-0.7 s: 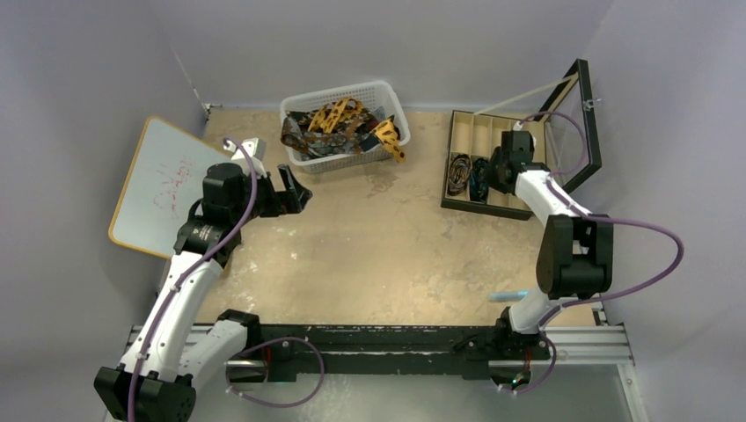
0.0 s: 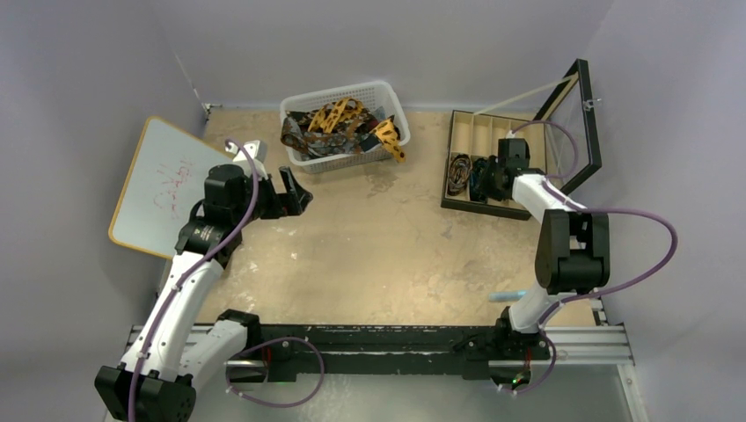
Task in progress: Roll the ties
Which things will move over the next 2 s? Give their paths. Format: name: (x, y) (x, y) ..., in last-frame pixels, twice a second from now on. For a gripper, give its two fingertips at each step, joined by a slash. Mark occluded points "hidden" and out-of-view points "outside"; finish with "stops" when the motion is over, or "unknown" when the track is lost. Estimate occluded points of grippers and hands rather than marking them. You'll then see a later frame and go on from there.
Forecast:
robot's right gripper: (477, 190)/(484, 193) (473, 193)/(480, 196) (474, 192)/(488, 197) (465, 138)/(494, 142) (455, 126)/(492, 132)

